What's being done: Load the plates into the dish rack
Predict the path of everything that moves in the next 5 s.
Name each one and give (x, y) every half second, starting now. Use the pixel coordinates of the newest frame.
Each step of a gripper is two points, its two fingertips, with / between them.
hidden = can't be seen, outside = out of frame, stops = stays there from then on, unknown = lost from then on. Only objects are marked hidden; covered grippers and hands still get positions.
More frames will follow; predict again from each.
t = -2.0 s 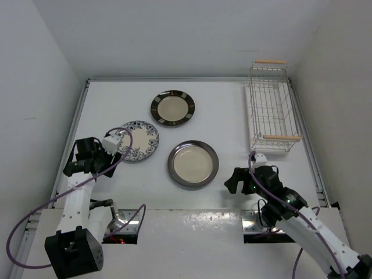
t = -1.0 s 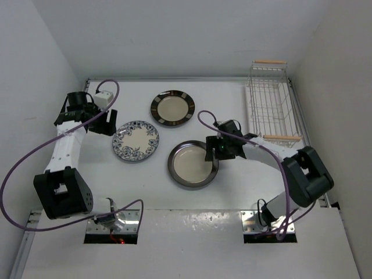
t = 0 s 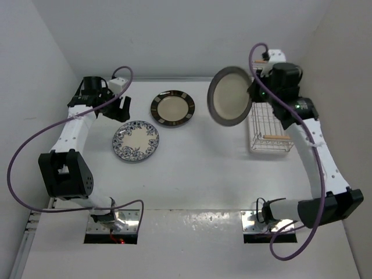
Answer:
cream plate with silver-grey rim: (230, 96) (285, 95) hidden (288, 113) stops
blue floral plate: (135, 141) (135, 141) (135, 141) (135, 141) (135, 141) (135, 141) (136, 141) (140, 143) (153, 145) (164, 144) (159, 145)
robot's left gripper: (116, 111)/(129, 117) (122, 107)/(135, 112) (123, 107)/(135, 113) (122, 109)/(135, 114) (123, 110)/(135, 115) (120, 114)/(133, 119) (115, 129)/(128, 133) (124, 135)/(126, 135) (140, 129)/(140, 129) (160, 122)/(160, 122) (158, 119)/(160, 122)
robot's right gripper: (250, 89)/(251, 89) (303, 77)/(304, 77) (301, 97)/(301, 97) (301, 97)/(302, 96) (299, 101)/(299, 101) (287, 100)/(309, 97) (269, 88)/(293, 85) (213, 107)/(231, 104) (185, 127)/(199, 120) (177, 134)/(182, 133) (176, 137)/(176, 137)

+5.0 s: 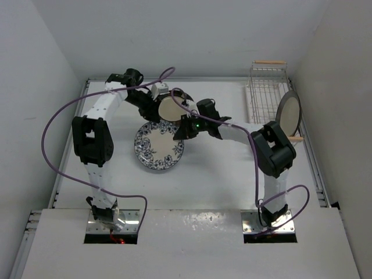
blue floral plate: (159, 145) (210, 90) hidden hidden (281, 115) stops
cream plate with dark patterned rim: (173, 108) (173, 108) (173, 108) (173, 108) (173, 108) (173, 108) (173, 108) (174, 109) (181, 114) (184, 131) (178, 141)
robot's left gripper: (158, 119)/(160, 122) (137, 99)/(148, 106) (133, 99)/(145, 105) (133, 102)/(144, 108) (132, 102)/(144, 108) (132, 102)/(144, 108) (135, 104)/(146, 110) (150, 114)/(161, 117) (161, 110)/(161, 110) (167, 120)/(167, 120) (165, 120)/(165, 120)
robot's right gripper: (176, 137)/(176, 137) (224, 93)/(224, 93) (294, 83)/(294, 83) (294, 111)/(295, 111) (292, 116)/(292, 116) (287, 115)/(291, 115) (281, 102)/(299, 102) (279, 93)/(300, 94) (273, 101)/(293, 103) (225, 118)/(241, 115) (195, 143)/(207, 142)

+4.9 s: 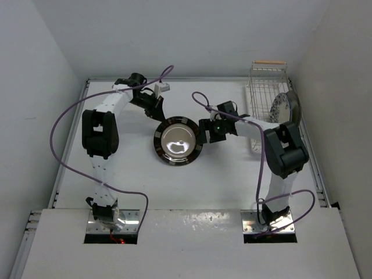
cream plate with dark patterned rim: (178, 141) (171, 141) (203, 107) (257, 67) (273, 108) (272, 113) stops
robot's left gripper: (165, 121)/(165, 121) (163, 119)/(163, 119) (142, 97)/(153, 102) (130, 101)/(144, 105) (130, 103)/(144, 107) (130, 105)/(144, 109) (130, 105)/(144, 109) (130, 105)/(144, 109) (129, 106)/(142, 110) (126, 113)/(140, 118) (127, 113)/(141, 117)
robot's right gripper: (197, 143)/(209, 141) (189, 144)/(189, 144) (216, 111)/(216, 111) (272, 76)/(272, 76) (281, 112)/(281, 112) (280, 116)/(281, 116) (276, 118)/(280, 119) (275, 104)/(289, 106) (241, 100)/(264, 94) (212, 172)/(228, 164) (213, 163)/(232, 159)

